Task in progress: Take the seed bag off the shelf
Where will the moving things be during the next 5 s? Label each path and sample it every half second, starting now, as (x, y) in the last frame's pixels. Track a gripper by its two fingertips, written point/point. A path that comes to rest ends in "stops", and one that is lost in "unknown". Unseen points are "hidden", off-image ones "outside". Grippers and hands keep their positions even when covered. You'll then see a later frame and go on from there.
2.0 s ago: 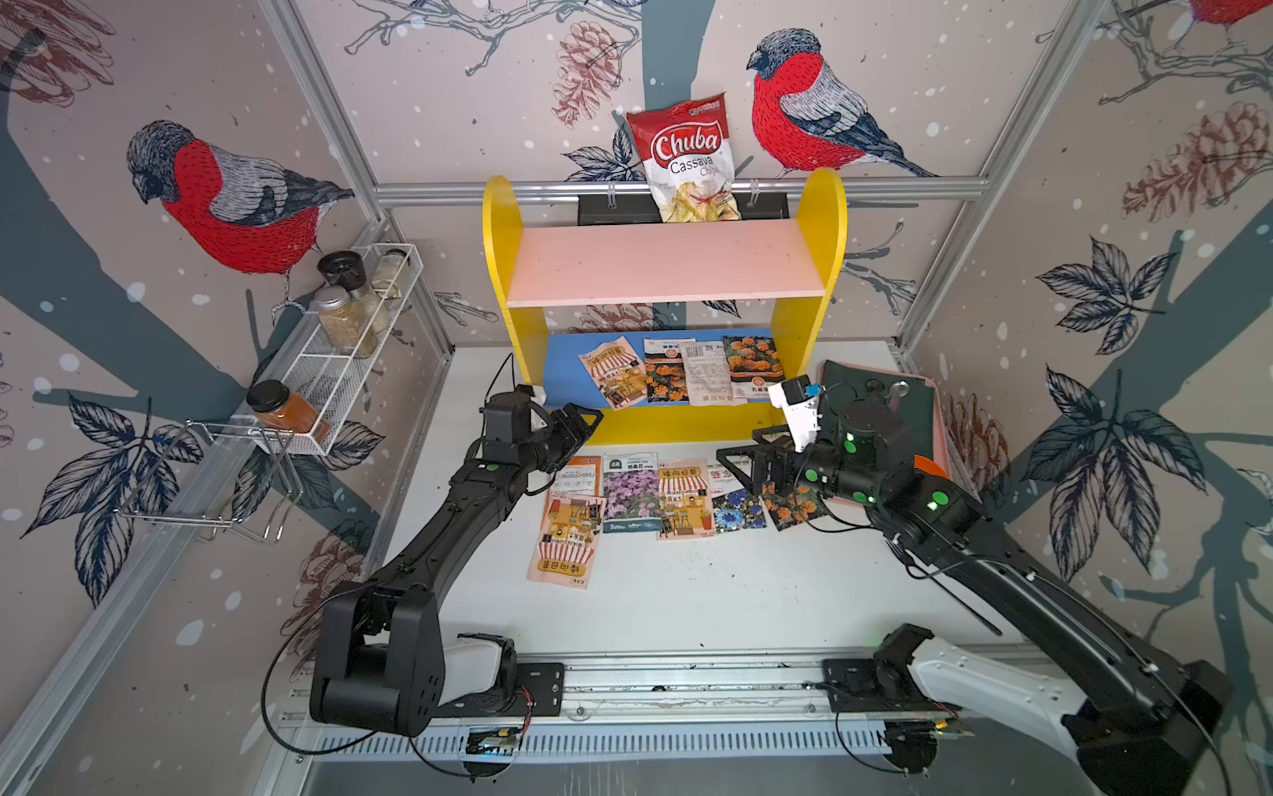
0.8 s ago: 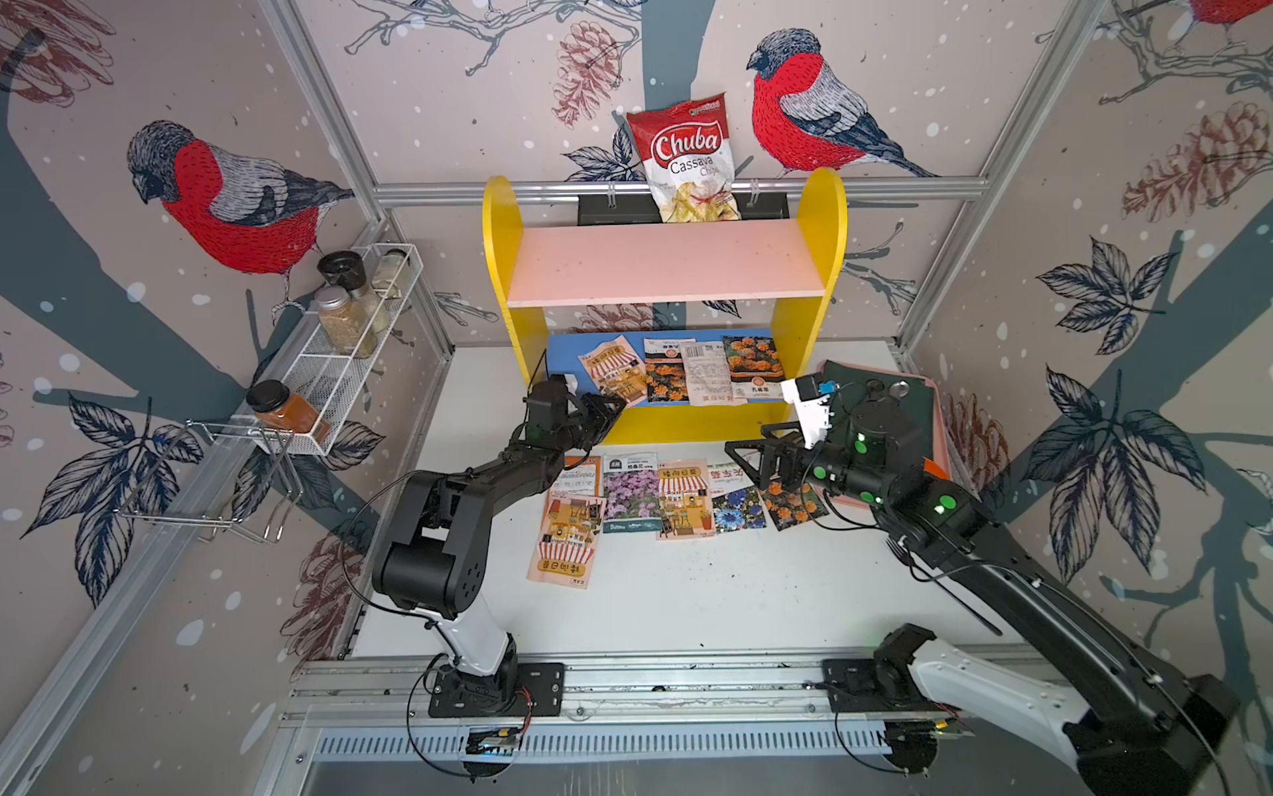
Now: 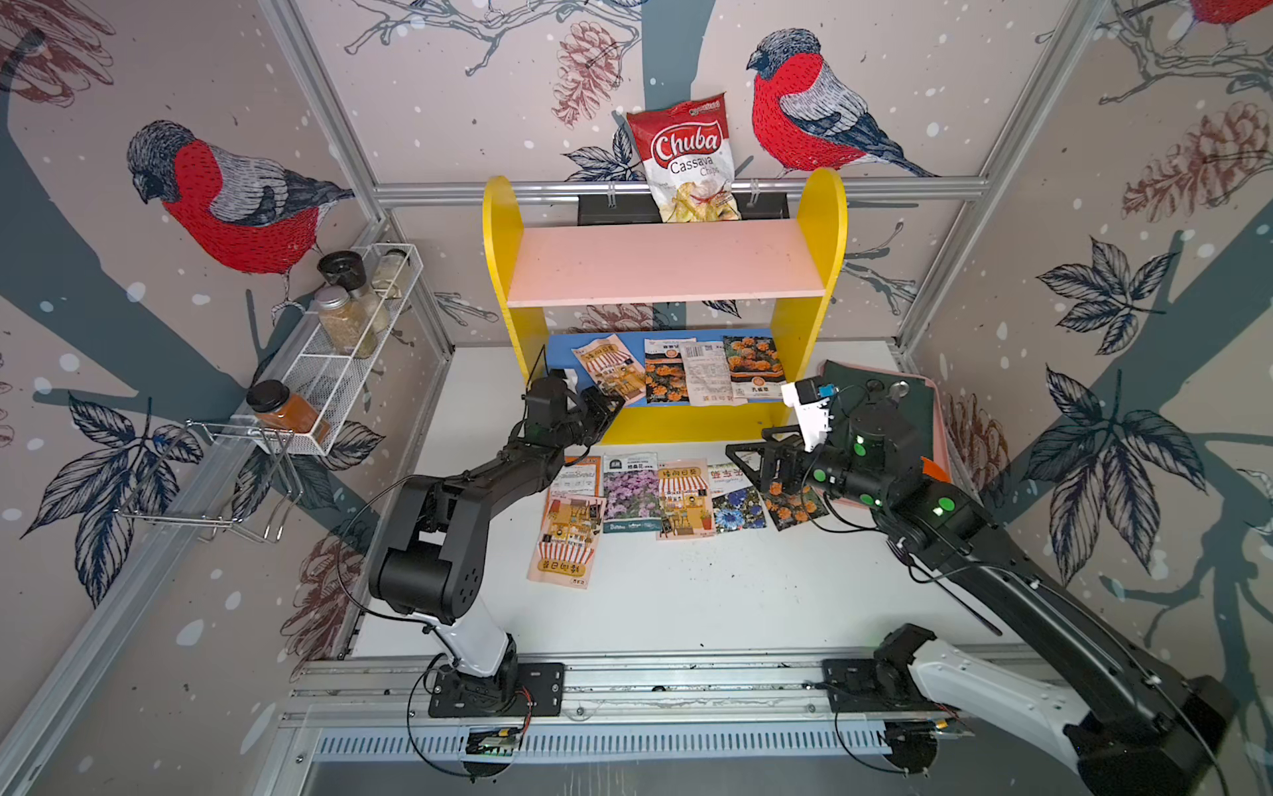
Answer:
striped market-stall seed bag: (613, 368) (609, 364) (613, 368) (656, 398) (699, 428) (712, 436) (716, 439) (721, 438) (727, 441) (710, 476) (674, 539)
robot's left gripper: (623, 401)/(623, 400) (617, 395)/(617, 394) (614, 404)/(615, 403) (633, 435)/(634, 435) (671, 476)/(671, 477) (680, 483)/(680, 483) (682, 487)/(683, 487) (680, 475)/(685, 480) (672, 463)/(687, 477) (625, 440)/(651, 462) (614, 439)/(642, 463)
robot's right gripper: (728, 449)/(762, 434) (727, 453)/(761, 438) (724, 454)/(754, 438) (742, 438)/(763, 430) (739, 441)/(746, 432) (742, 439)/(743, 433) (743, 436)/(743, 435) (745, 434)/(745, 434) (750, 436)/(750, 435) (735, 471)/(736, 470) (694, 531)/(695, 531)

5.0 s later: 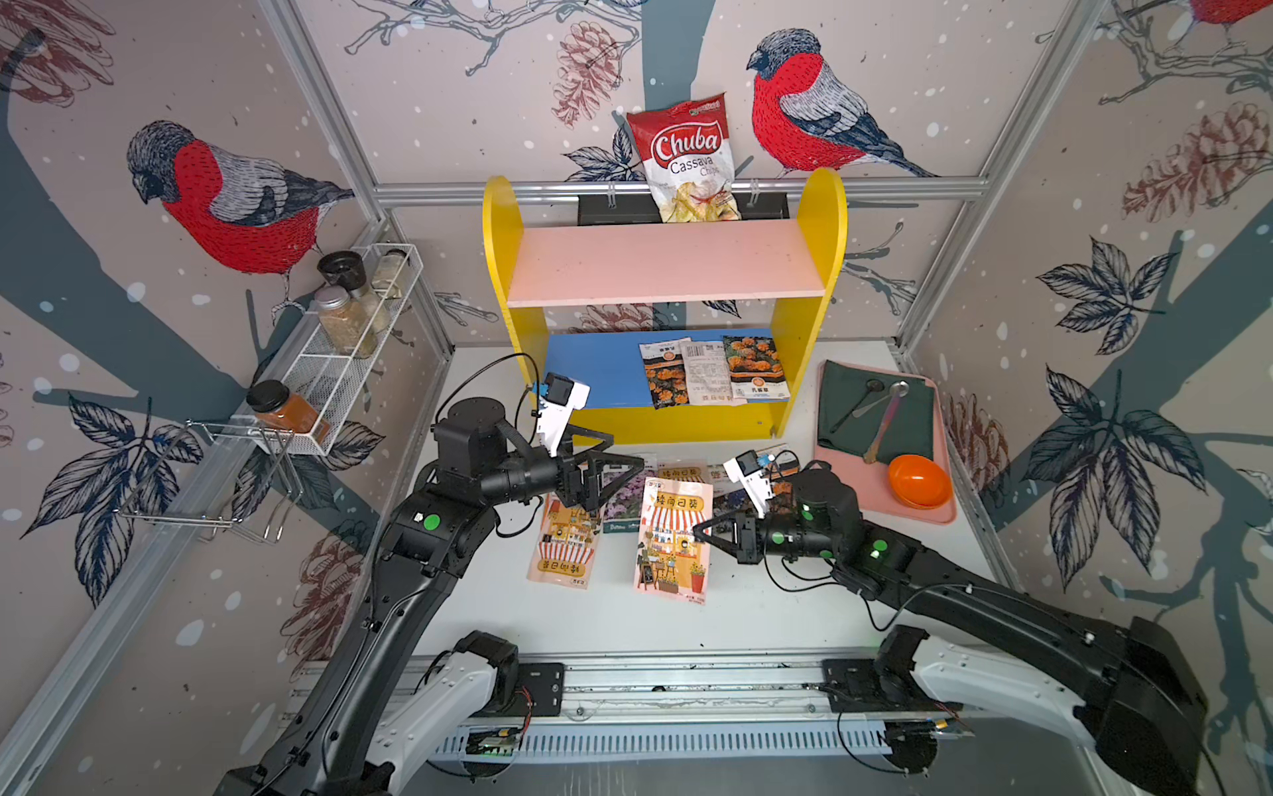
striped market-stall seed bag: (674, 539) (654, 557) (638, 570) (622, 573) stops
robot's left gripper: (614, 439)/(642, 463) (608, 438)/(638, 461) (599, 443)/(632, 465) (594, 441)/(629, 462) (591, 442)/(627, 462) (588, 443)/(625, 463) (590, 444)/(627, 464) (592, 433)/(629, 443) (612, 423)/(643, 411) (637, 430)/(661, 409) (651, 418)/(666, 401)
robot's right gripper: (694, 531)/(695, 531) (675, 550)/(676, 549) (654, 557)/(655, 557) (634, 561)/(635, 560) (633, 564)/(634, 563) (637, 563)/(638, 563) (636, 562)/(652, 559) (635, 550)/(669, 540) (701, 503)/(733, 493) (734, 489)/(766, 479) (738, 486)/(771, 477)

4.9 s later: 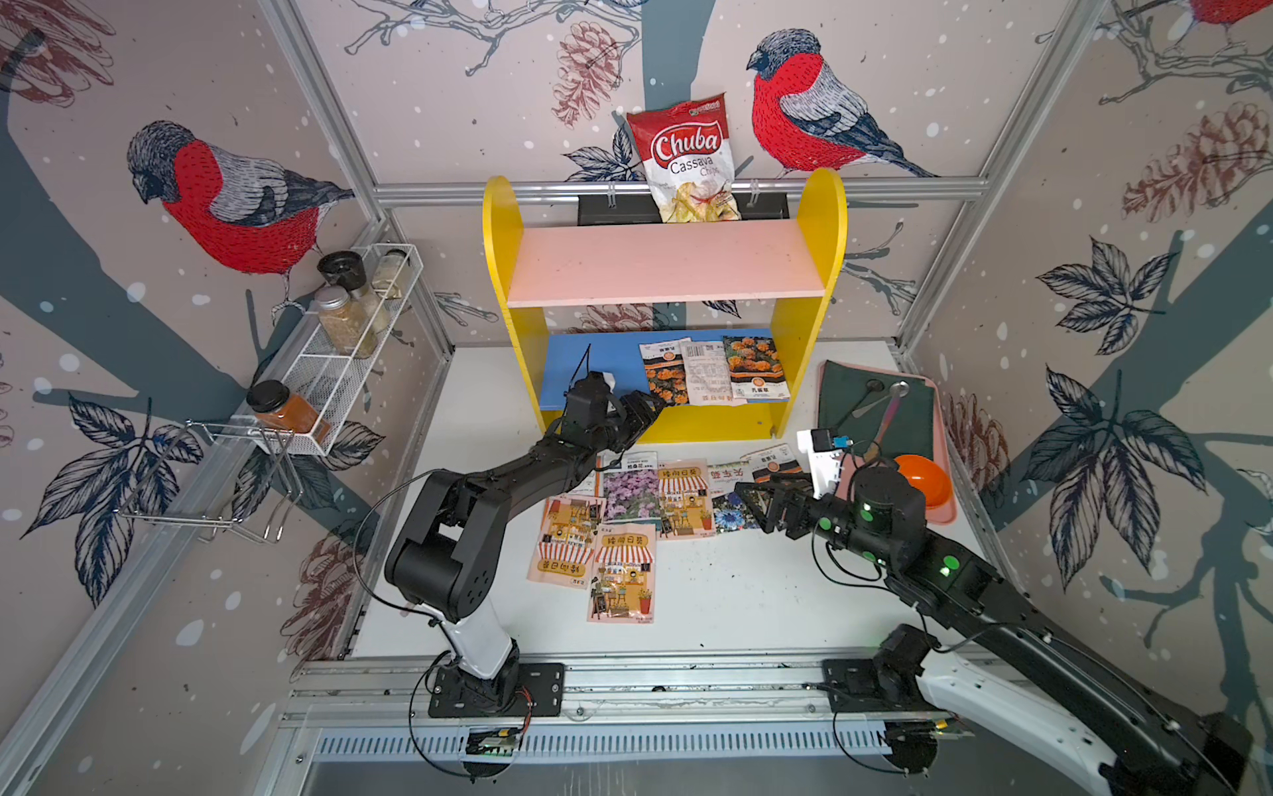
orange marigold seed bag: (668, 372) (668, 372) (668, 372) (666, 371) (656, 374) (648, 378) (645, 388) (660, 403) (681, 423) (689, 435) (691, 434)
robot's left gripper: (648, 420)/(665, 401) (658, 408)/(668, 395) (662, 408)/(668, 399) (666, 405)/(668, 401) (653, 402)/(654, 401) (637, 410)/(637, 410) (633, 418)/(634, 417) (637, 431)/(637, 430) (657, 467)/(658, 467) stops
robot's right gripper: (737, 486)/(770, 477) (739, 485)/(772, 477) (741, 486)/(774, 478) (741, 486)/(775, 478) (740, 488)/(774, 479) (718, 479)/(745, 475) (702, 457)/(719, 460) (702, 447)/(712, 454) (702, 434)/(706, 441) stops

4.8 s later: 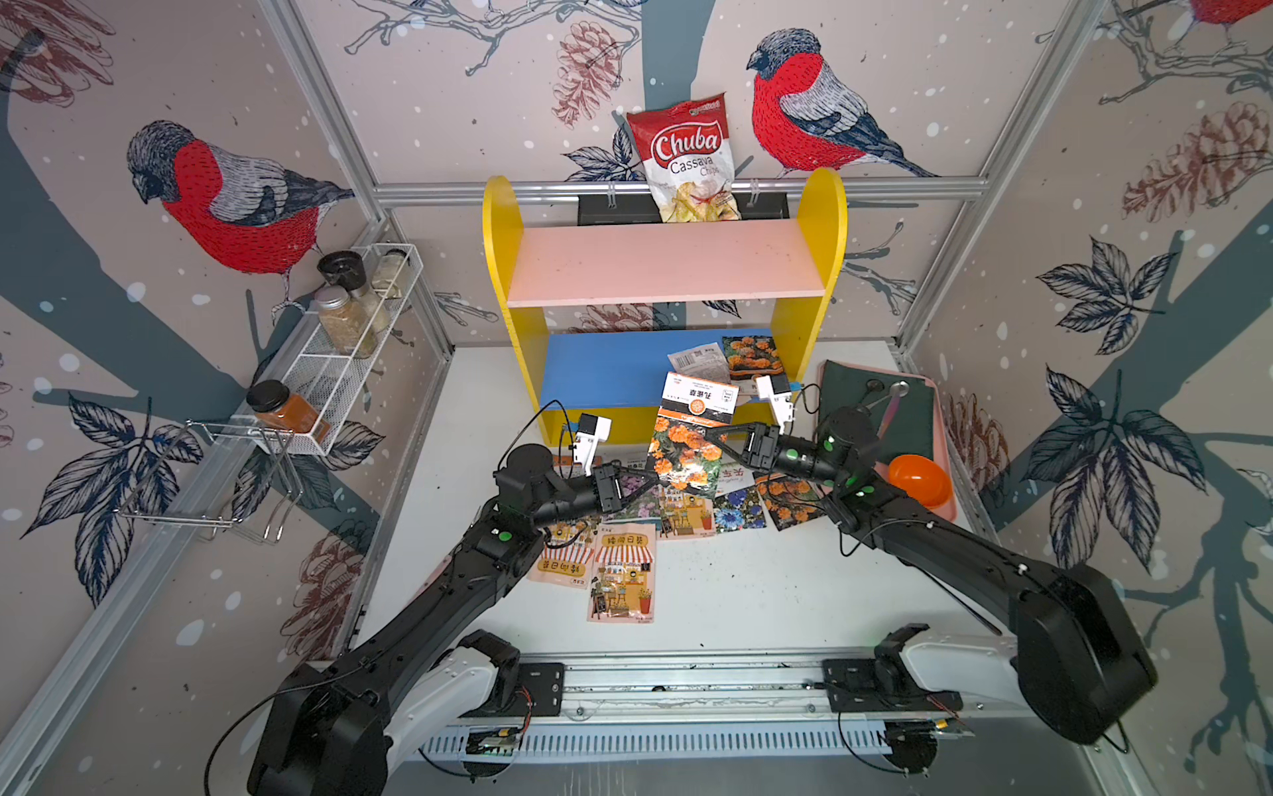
orange marigold seed bag: (690, 434) (692, 434) (697, 437) (707, 467) (707, 537) (697, 575) stops
robot's left gripper: (657, 478)/(657, 477) (656, 475)/(657, 475) (648, 474)/(666, 469) (637, 461)/(664, 474) (631, 454)/(657, 480) (626, 449)/(654, 476) (626, 451)/(654, 478) (626, 452)/(654, 479) (627, 453)/(654, 480) (629, 448)/(657, 471) (636, 442)/(667, 443)
robot's right gripper: (707, 432)/(708, 433) (708, 433)/(708, 433) (713, 432)/(713, 432) (725, 464)/(725, 464) (722, 535)/(723, 535) (710, 569)/(711, 569) (695, 567)/(697, 568) (698, 566)/(702, 567) (695, 563)/(718, 566) (704, 548)/(736, 550) (730, 504)/(759, 503)

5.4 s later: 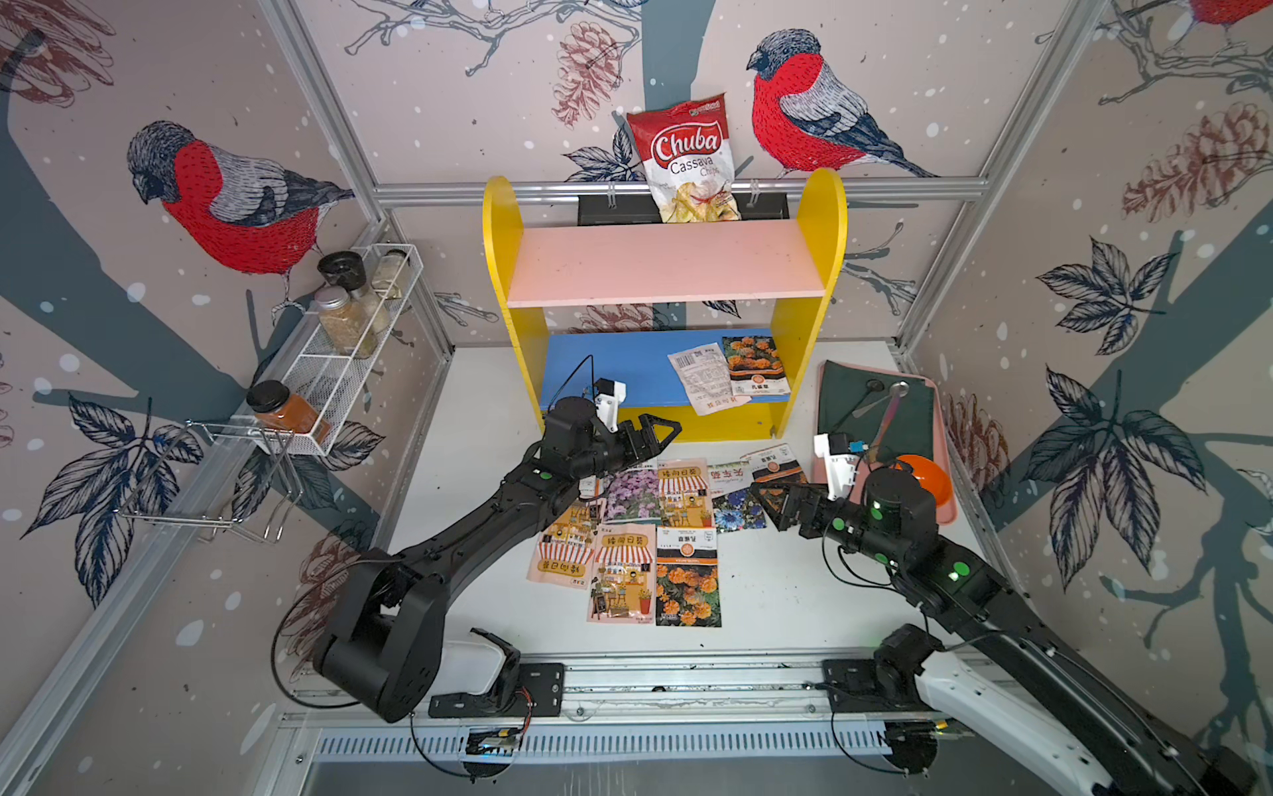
white seed bag with printed text: (708, 378) (708, 378) (708, 378) (708, 378) (708, 376) (706, 375) (696, 380) (695, 387) (712, 418) (724, 474) (734, 506)
robot's left gripper: (654, 441)/(680, 427) (681, 426)/(701, 408) (694, 420)/(708, 404) (706, 410)/(713, 400) (709, 408)/(710, 406) (706, 408)/(707, 407) (696, 411)/(697, 410) (690, 416)/(691, 416) (704, 456)/(705, 456) (709, 512)/(710, 511) (736, 558)/(737, 558)
robot's right gripper: (752, 487)/(783, 487) (758, 481)/(790, 482) (761, 480)/(793, 480) (762, 480)/(795, 481) (764, 482)/(797, 483) (765, 483)/(798, 484) (764, 484)/(798, 486) (764, 484)/(797, 486) (772, 478)/(807, 478) (780, 499)/(812, 488) (800, 538)/(833, 524)

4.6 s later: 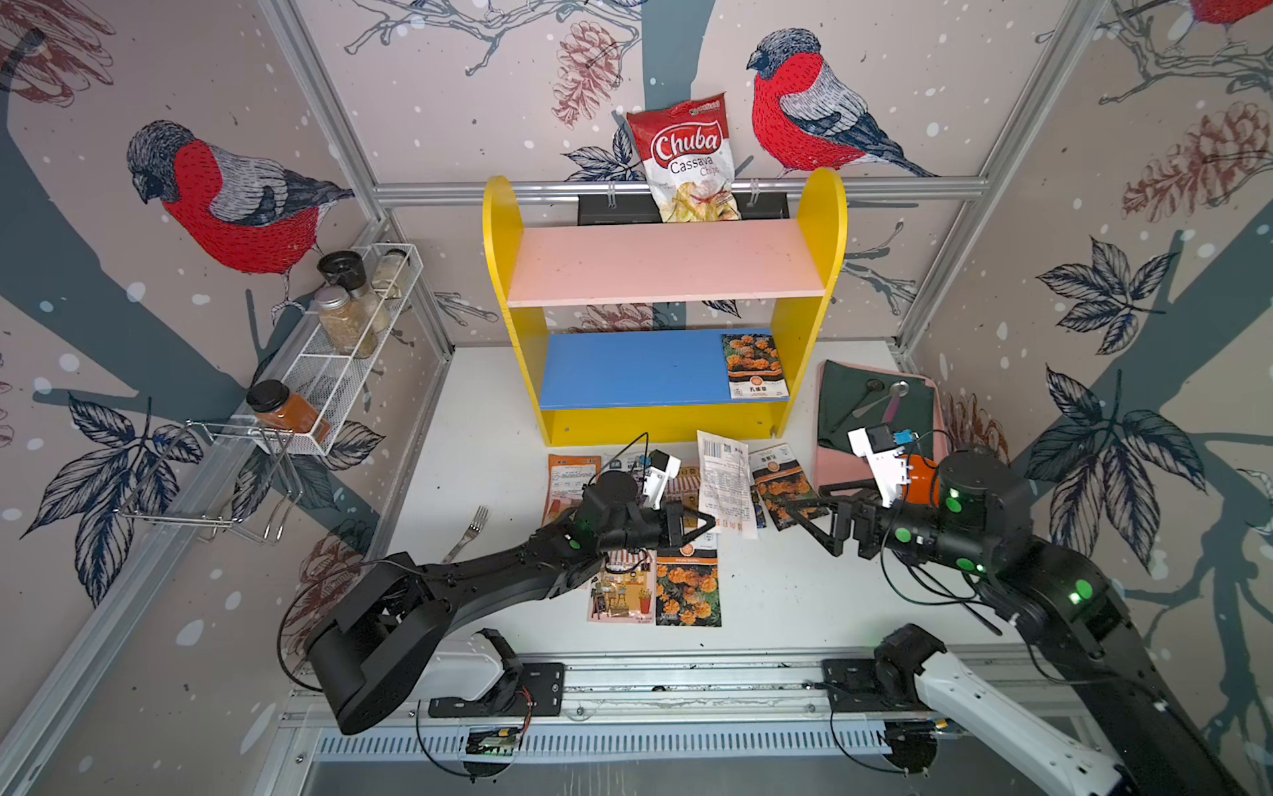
white seed bag with printed text: (726, 486) (735, 511) (745, 537) (750, 559) stops
robot's left gripper: (713, 523)/(714, 523) (738, 562)/(739, 562) (738, 583)/(739, 583) (740, 597)/(741, 596) (736, 601)/(739, 600) (724, 605)/(740, 599) (696, 610)/(737, 600) (688, 559)/(724, 549) (693, 481)/(723, 464) (729, 438)/(755, 420) (734, 416)/(757, 396)
robot's right gripper: (787, 505)/(818, 491) (804, 542)/(838, 527) (810, 550)/(847, 535) (811, 551)/(849, 536) (812, 552)/(849, 537) (812, 552)/(849, 538) (811, 554)/(849, 537) (815, 547)/(851, 529) (832, 515)/(869, 498) (838, 498)/(878, 483) (845, 487)/(887, 475)

